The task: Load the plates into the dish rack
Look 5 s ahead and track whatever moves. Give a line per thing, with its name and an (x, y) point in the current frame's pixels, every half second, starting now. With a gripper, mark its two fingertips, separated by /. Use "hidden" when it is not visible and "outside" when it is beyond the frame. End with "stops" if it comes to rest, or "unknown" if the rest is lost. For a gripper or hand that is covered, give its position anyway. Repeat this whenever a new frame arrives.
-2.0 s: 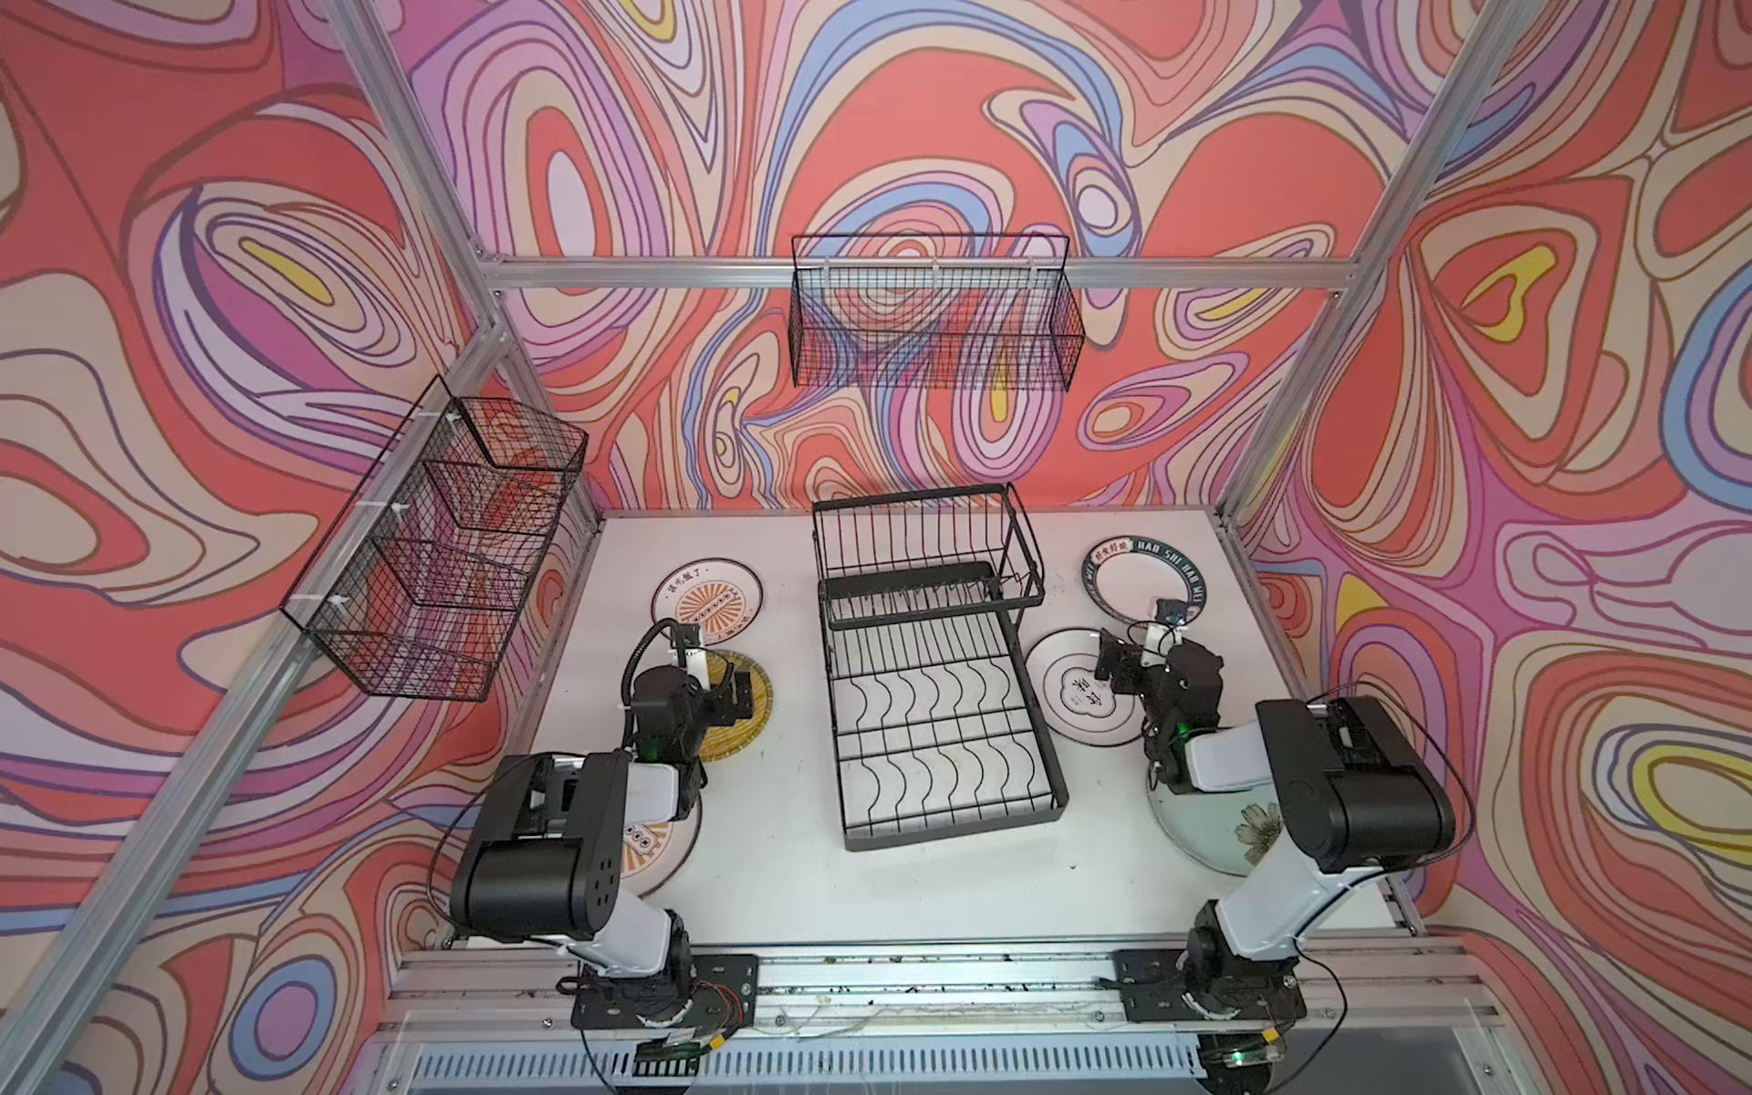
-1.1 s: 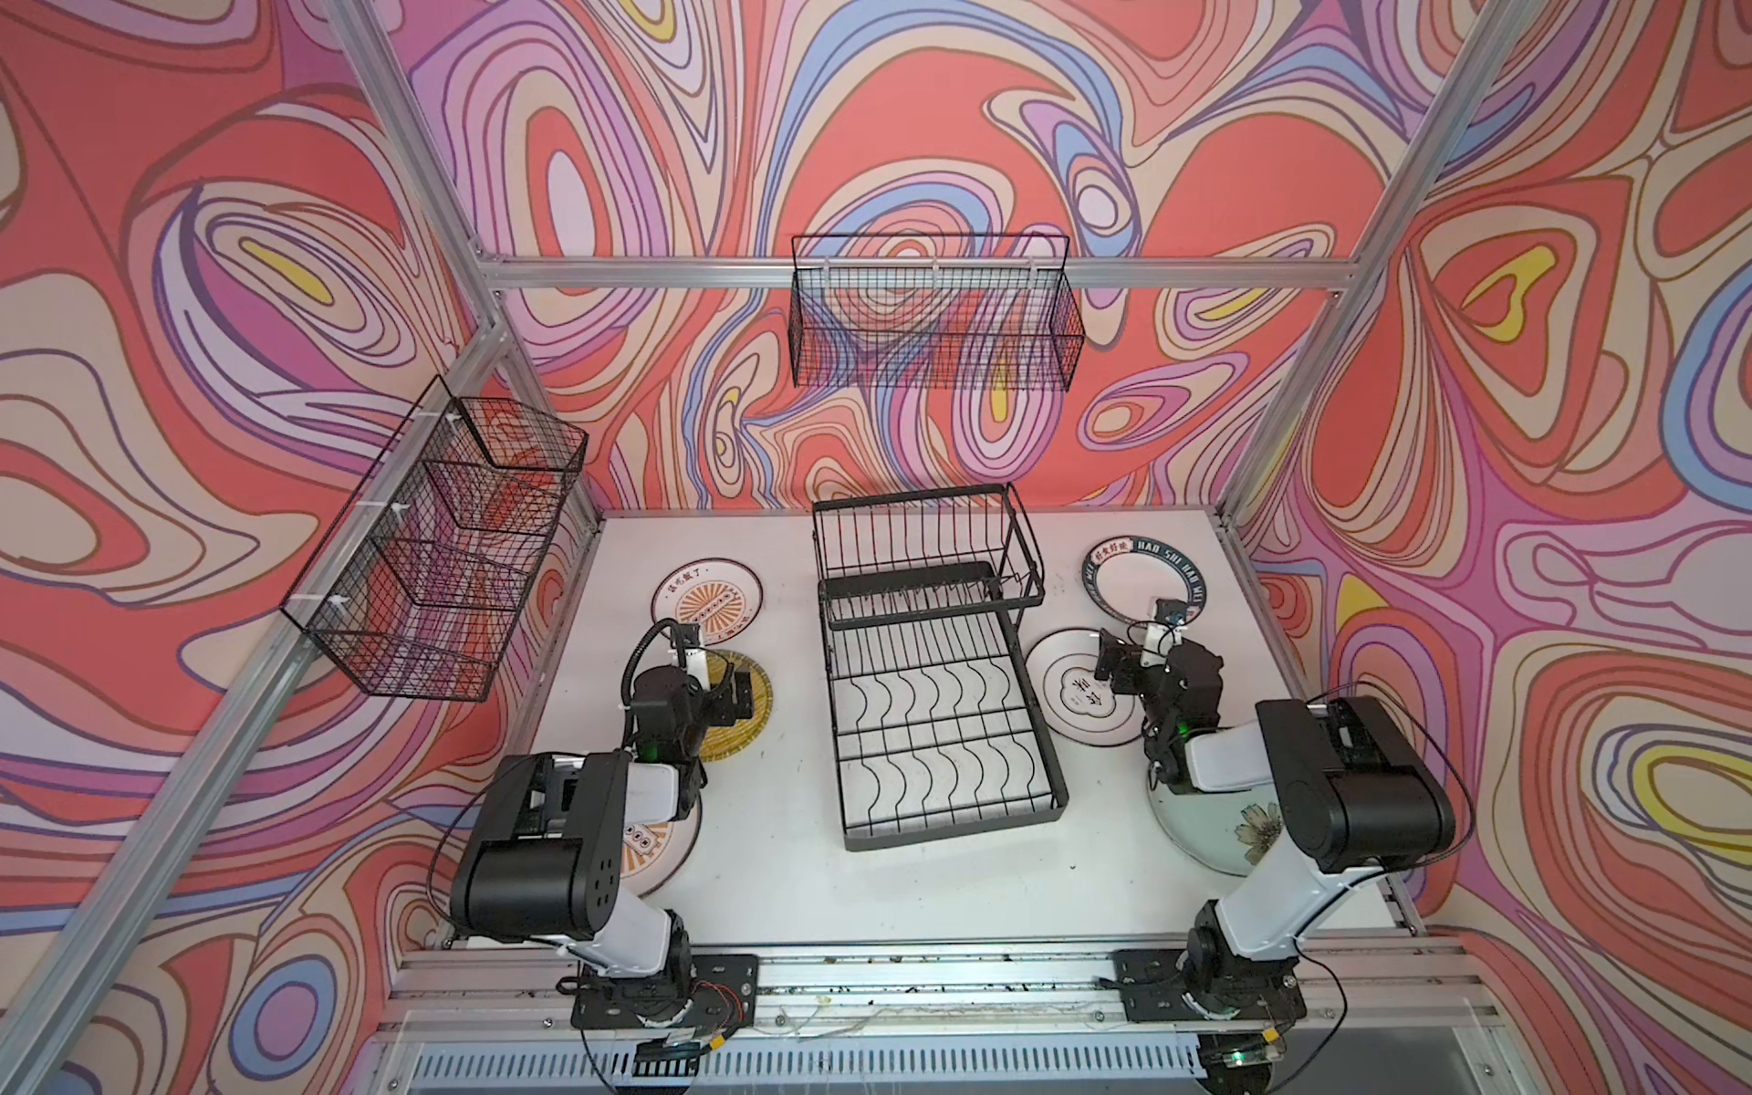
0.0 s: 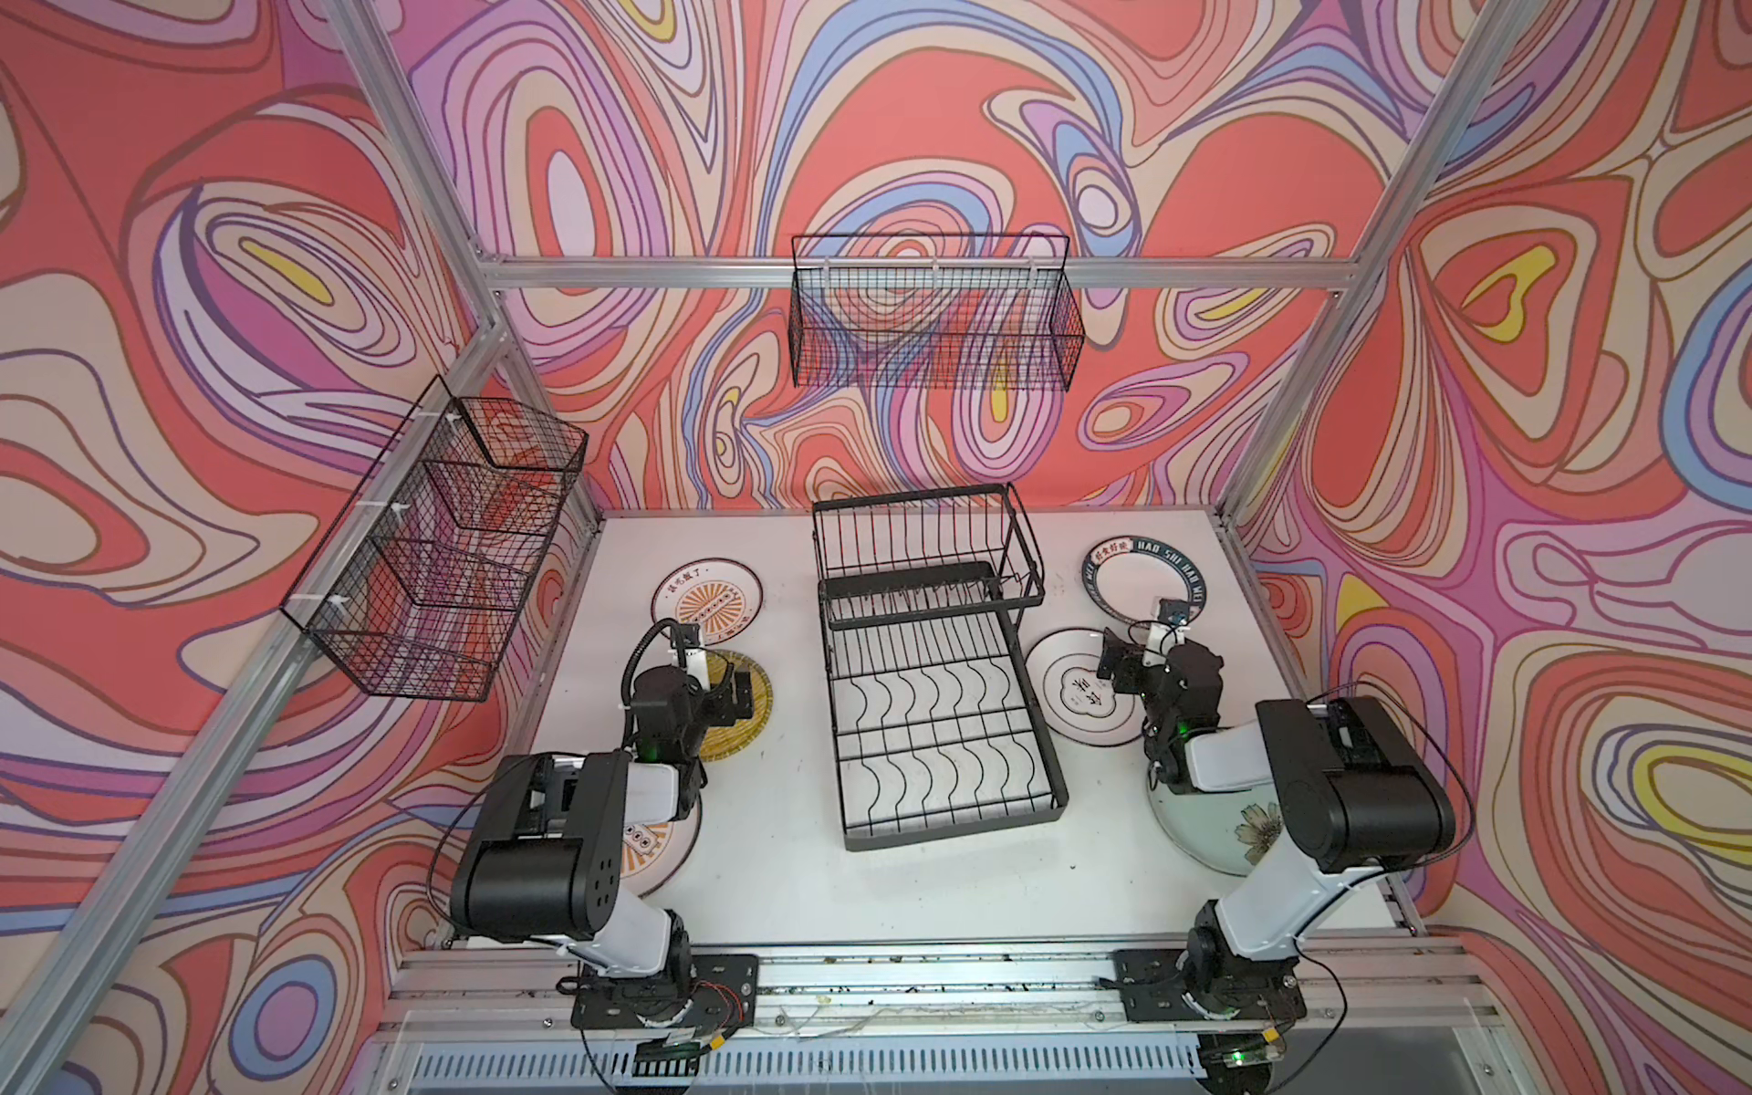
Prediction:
robot's left gripper: (684, 663)/(747, 665) (668, 624)/(734, 620) (708, 599)/(781, 593) (696, 675)/(766, 656) (668, 704)/(737, 675) (684, 700)/(753, 672) (686, 704)/(754, 675) (711, 698)/(770, 670) (720, 695)/(774, 667) stops
robot's right gripper: (1106, 632)/(1167, 636) (1112, 598)/(1174, 604) (1156, 557)/(1217, 580) (1131, 568)/(1188, 594) (1167, 588)/(1204, 628) (1165, 606)/(1194, 647) (1175, 609)/(1195, 642) (1174, 611)/(1187, 634) (1176, 610)/(1184, 626) stops

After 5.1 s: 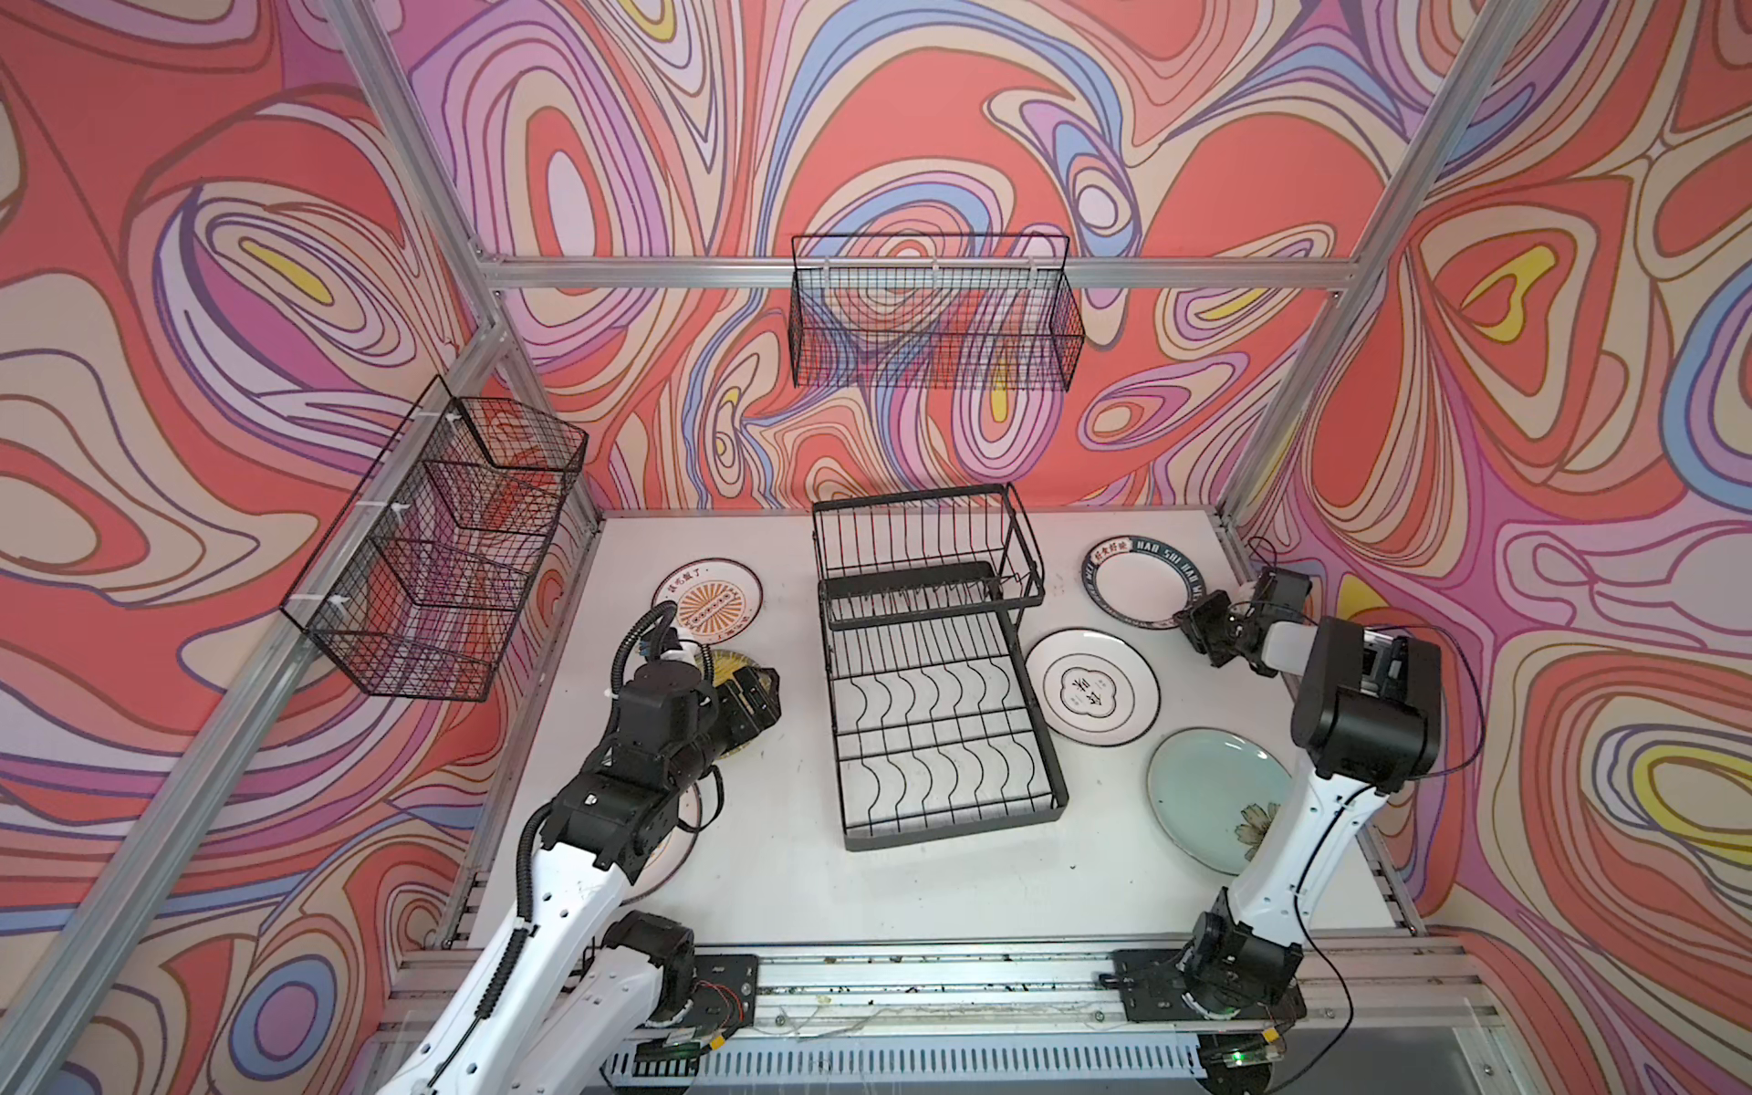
white plate with dark green lettered rim: (1142, 580) (1139, 578) (1143, 568) (1144, 572) (1133, 605) (1125, 654) (1090, 698) (1032, 725) (958, 736) (944, 723) (941, 719)
robot's left gripper: (728, 701)/(775, 674) (728, 702)/(774, 676) (727, 706)/(772, 680) (727, 706)/(772, 681) (737, 709)/(782, 684) (751, 711)/(796, 687) (761, 707)/(803, 684) (809, 710)/(850, 696) (859, 711)/(894, 703) stops
robot's right gripper: (1176, 616)/(1178, 620) (1177, 612)/(1177, 613) (1185, 603)/(1185, 603) (1205, 564)/(1205, 565) (1189, 634)/(1189, 634) (1184, 681)/(1184, 681) (1151, 722)/(1151, 723) (1094, 735)/(1094, 735) (1021, 735)/(1021, 735) (1005, 721)/(1005, 721) (1001, 717)/(1002, 718)

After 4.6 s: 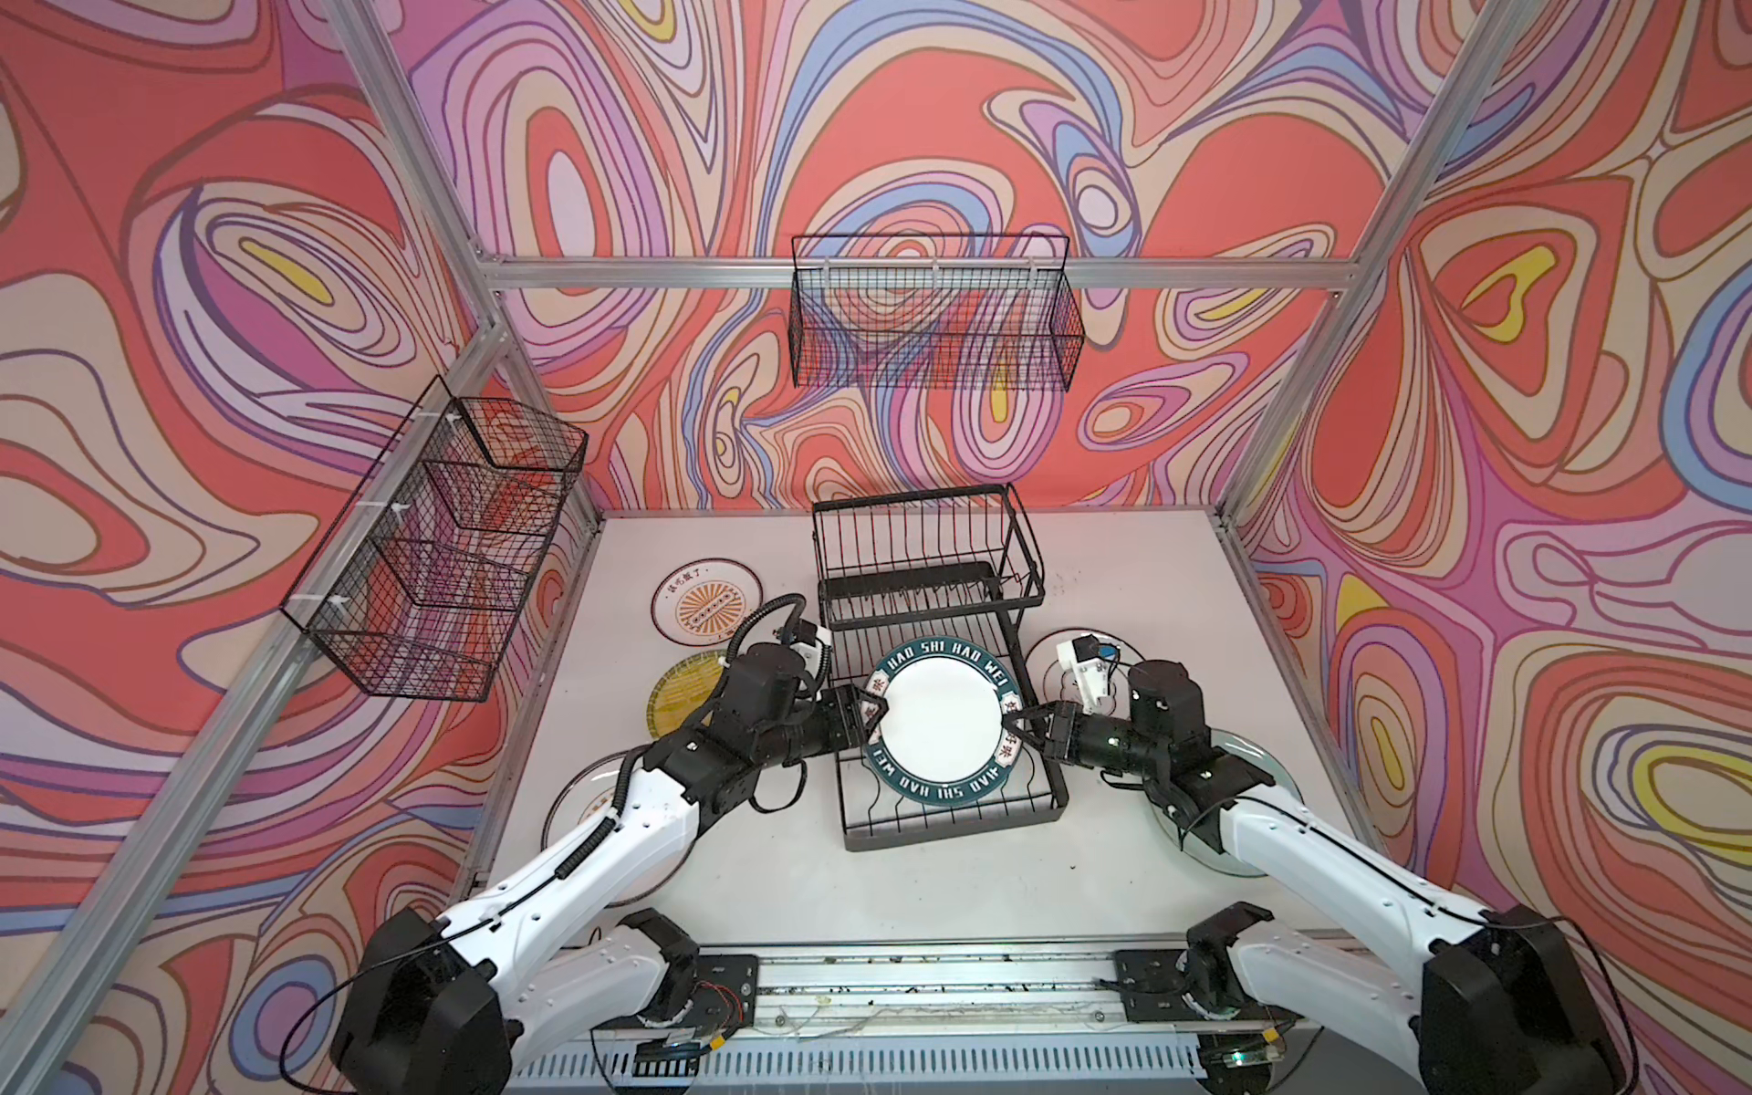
white plate with dark green lettered rim: (942, 720) (940, 719) (939, 717) (935, 724) (932, 730) (931, 729) (931, 728) (944, 710) (977, 656) (998, 600) (1003, 540)
robot's left gripper: (862, 711)/(887, 706) (869, 713)/(881, 710) (876, 712)/(880, 711) (873, 716)/(875, 715) (865, 724)/(867, 724) (867, 722)/(869, 722) (865, 720)/(867, 719) (835, 726)/(861, 721) (787, 721)/(820, 717) (791, 724)/(823, 721) (770, 686)/(806, 686)
robot's right gripper: (1004, 720)/(1004, 720) (1001, 718)/(1001, 718) (1001, 717)/(1002, 717) (994, 716)/(999, 717) (986, 716)/(993, 717) (971, 718)/(975, 719) (969, 710)/(970, 711) (987, 716)/(987, 716) (1031, 650)/(1032, 650) (1047, 593)/(1048, 592) (1054, 524)/(1056, 523)

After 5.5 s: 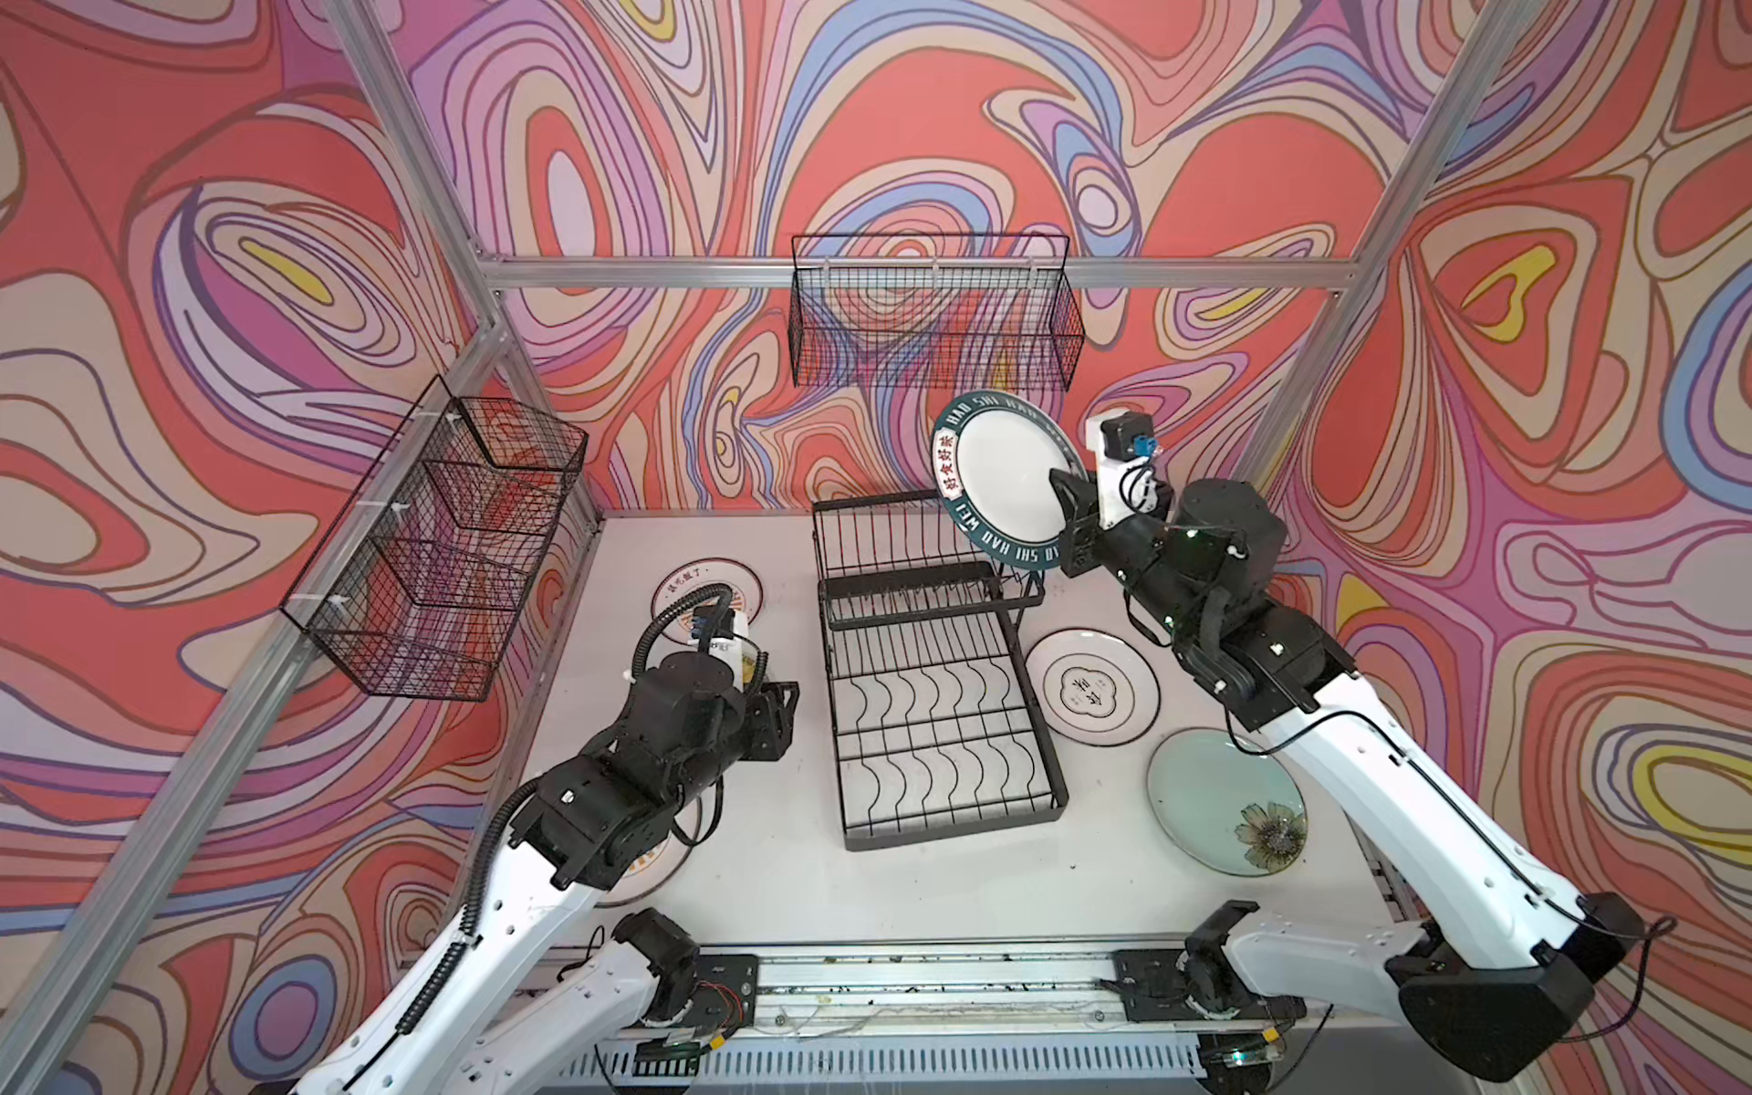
robot's right gripper: (1054, 472)/(1056, 472) (1061, 453)/(1063, 453) (1040, 467)/(1042, 466) (1050, 467)/(1052, 467) (1042, 479)/(1044, 479) (1041, 497)/(1043, 497) (1039, 510)/(1041, 510) (1038, 514)/(1040, 514) (1030, 515)/(1048, 515) (1015, 511)/(1051, 510) (1016, 506)/(1070, 504)

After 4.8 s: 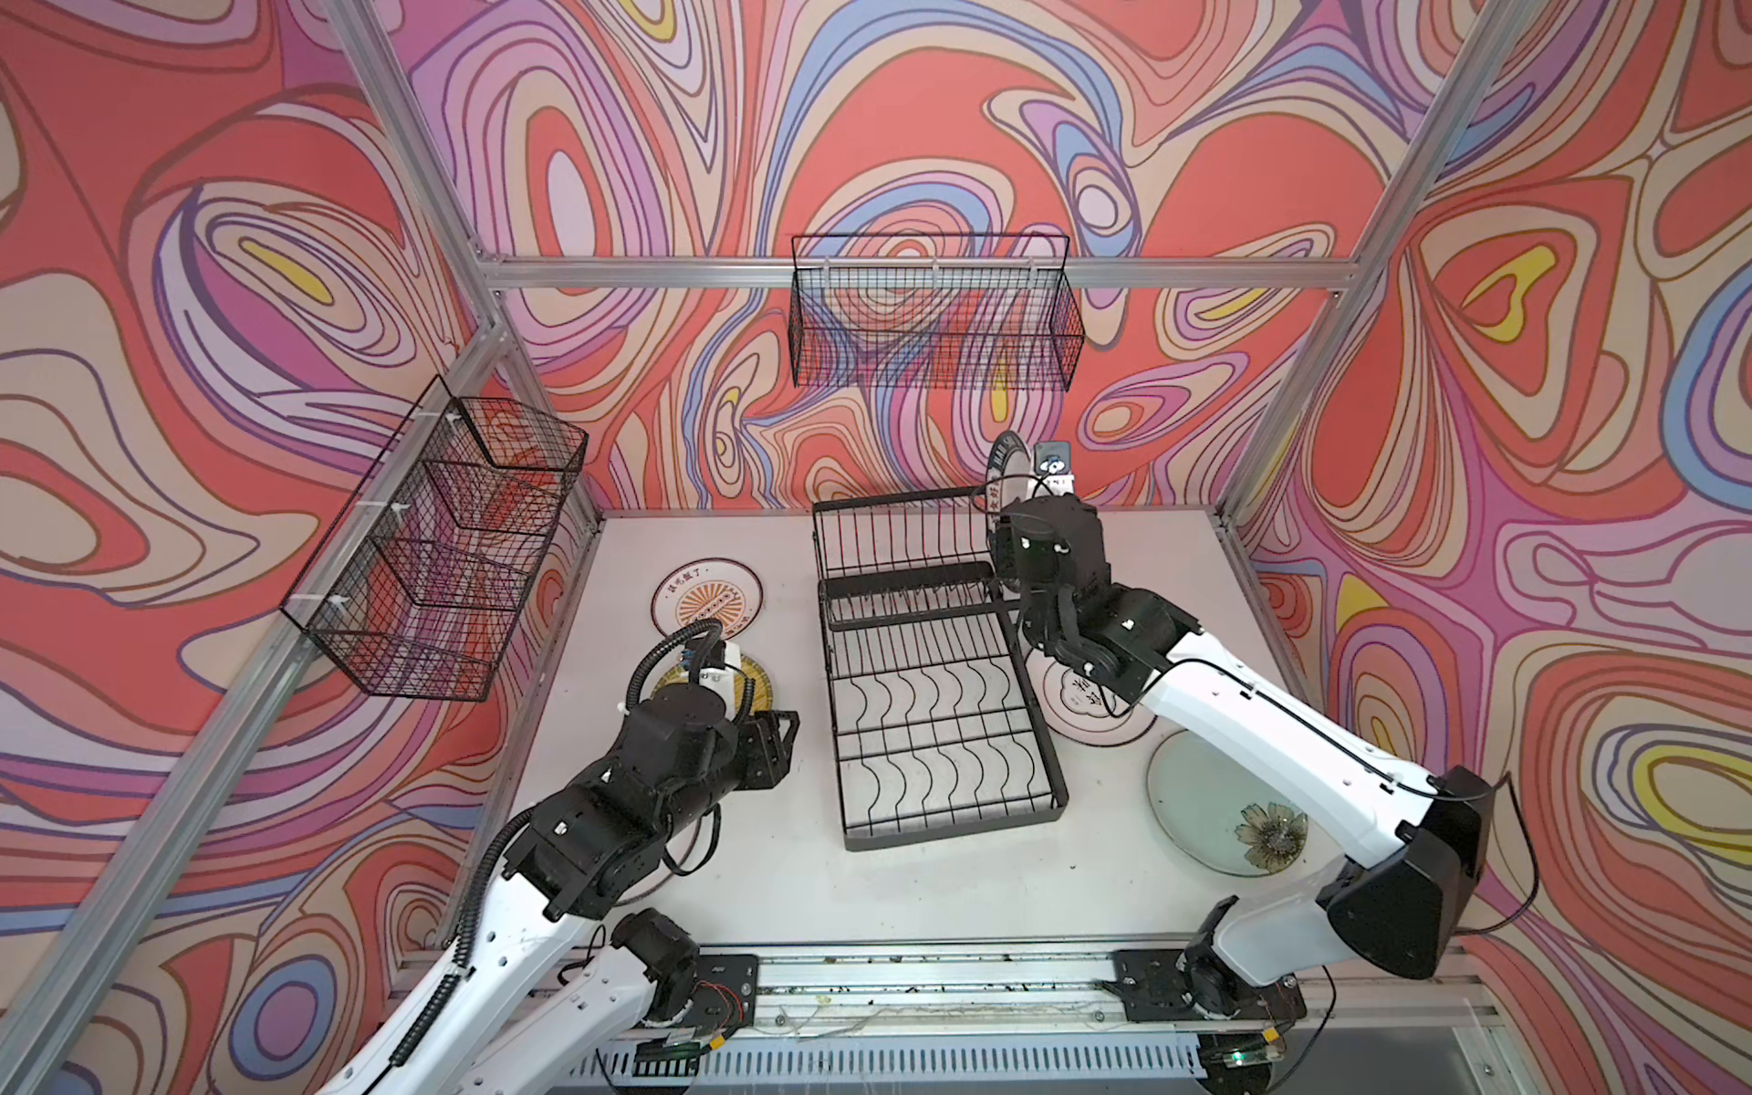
white plate with dark green lettered rim: (1016, 512) (1016, 512) (1016, 512) (1016, 512) (1016, 512) (1016, 512) (1013, 512) (1005, 504) (985, 490) stops
robot's left gripper: (762, 721)/(797, 718) (765, 744)/(799, 737) (783, 766)/(816, 756) (811, 782)/(844, 775) (815, 780)/(846, 775) (822, 782)/(850, 776) (833, 783)/(859, 779) (835, 777)/(860, 774) stops
robot's right gripper: (1018, 502)/(1061, 501) (1049, 510)/(1108, 510) (1081, 625)/(1121, 631) (1036, 684)/(1062, 689) (1018, 686)/(1037, 690) (1011, 685)/(1028, 689) (1010, 681)/(1023, 685) (1003, 671)/(1014, 674) (993, 655)/(1002, 657) (987, 645)/(997, 647) (983, 642)/(997, 645)

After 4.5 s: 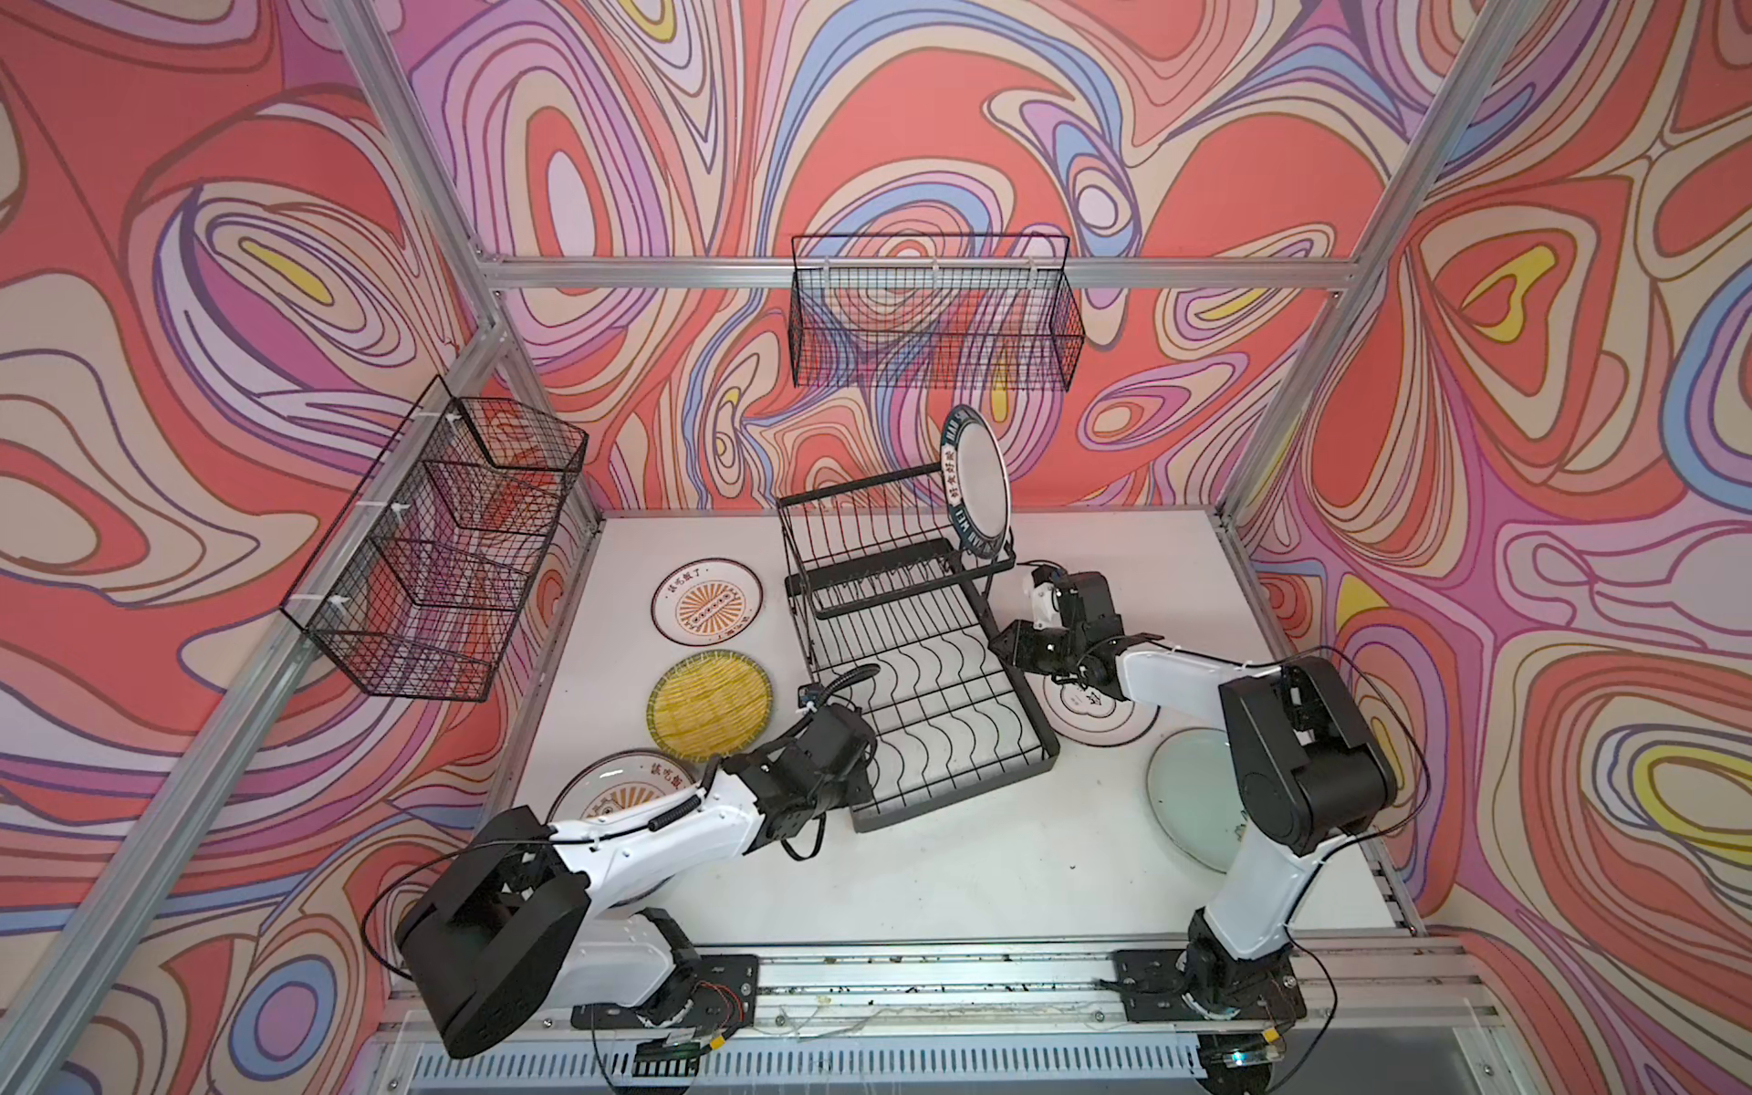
robot's left gripper: (842, 773)/(866, 768) (841, 769)/(867, 764) (828, 753)/(861, 749) (816, 736)/(852, 733) (810, 732)/(847, 731) (817, 739)/(855, 738) (827, 742)/(863, 743) stops
robot's right gripper: (987, 645)/(997, 647) (983, 642)/(997, 645) (984, 629)/(1002, 634) (1038, 628)/(1060, 636) (1138, 643)/(1160, 661) (1150, 676)/(1169, 696) (1140, 689)/(1157, 707) (1137, 692)/(1148, 703) (1140, 695)/(1144, 699) (1145, 684)/(1145, 685) (1163, 677)/(1163, 677)

